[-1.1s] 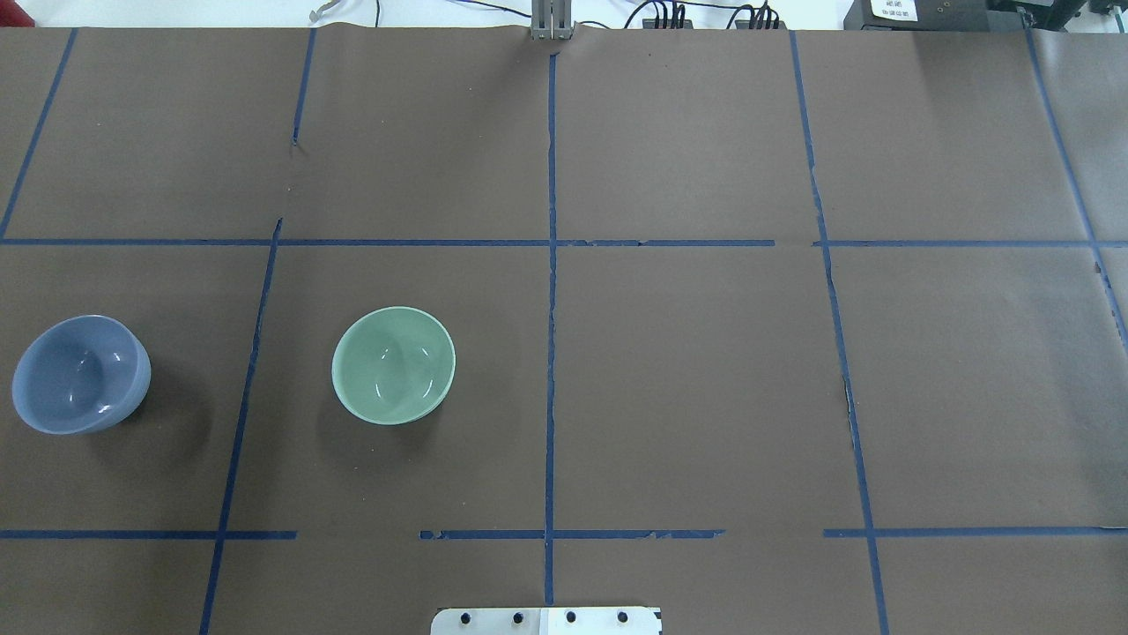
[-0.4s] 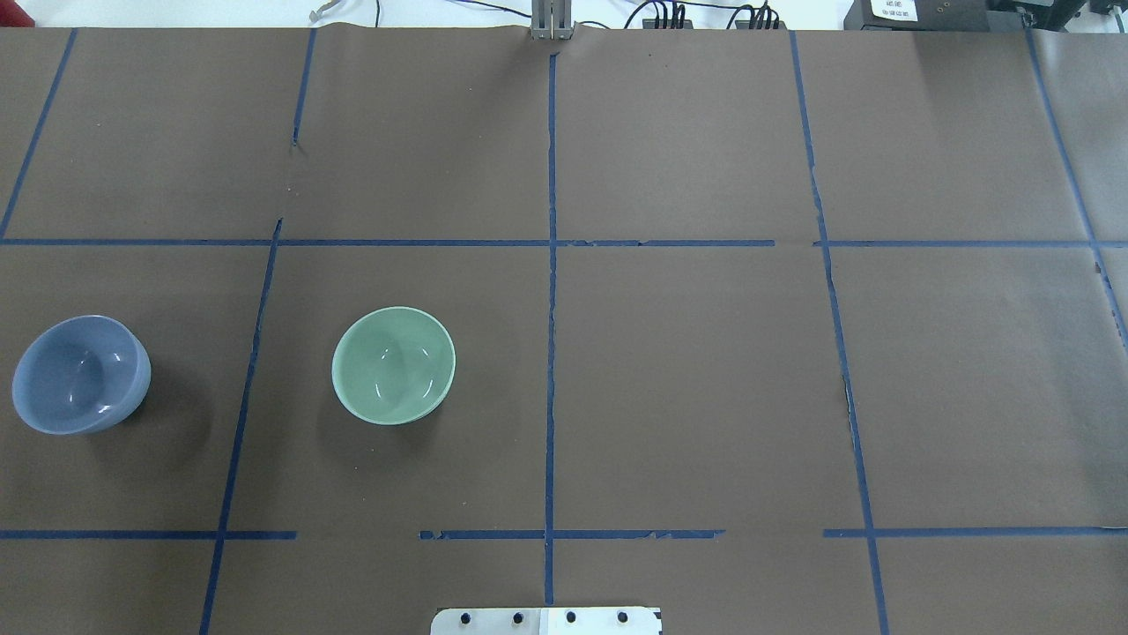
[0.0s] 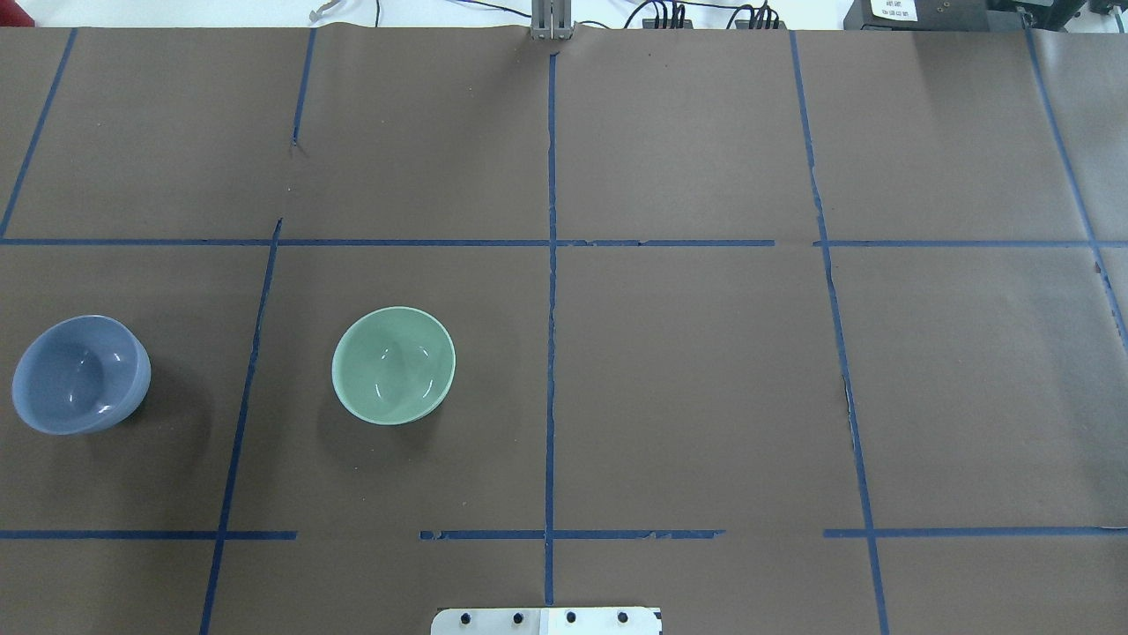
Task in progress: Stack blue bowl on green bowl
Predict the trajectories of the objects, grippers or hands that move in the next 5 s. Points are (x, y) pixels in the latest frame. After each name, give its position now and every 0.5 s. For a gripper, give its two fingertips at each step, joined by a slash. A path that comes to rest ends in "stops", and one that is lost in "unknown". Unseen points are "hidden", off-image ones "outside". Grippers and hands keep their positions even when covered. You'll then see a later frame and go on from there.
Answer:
blue bowl: (81, 374) (81, 374) (83, 371) (101, 347) (152, 300) (253, 305) (361, 334) (385, 345) (392, 351) stops
black robot gripper: outside (27, 333)/(15, 344) (63, 349)/(47, 359) (55, 345)/(45, 350) (99, 304)/(89, 310) (201, 320)/(191, 325) (311, 358)/(302, 362) (336, 367)/(327, 372) (352, 360)/(336, 369) (357, 355)/(335, 366) (218, 326)/(202, 333)

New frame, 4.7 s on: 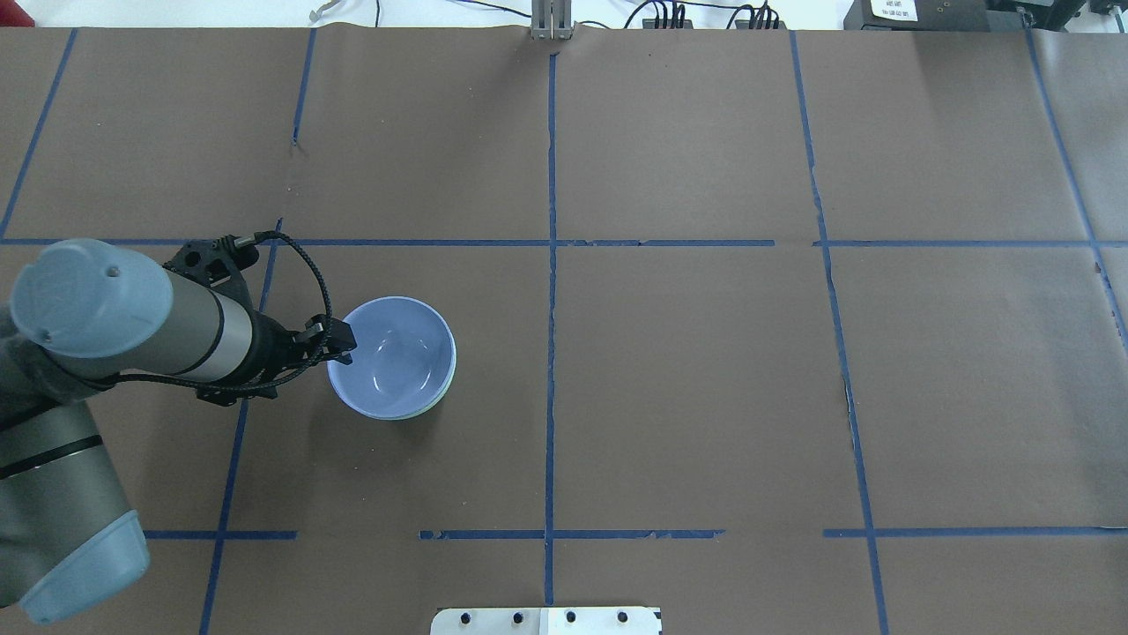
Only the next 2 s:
black robot gripper: (352, 355)/(331, 365) (138, 309)/(125, 314) outside outside outside

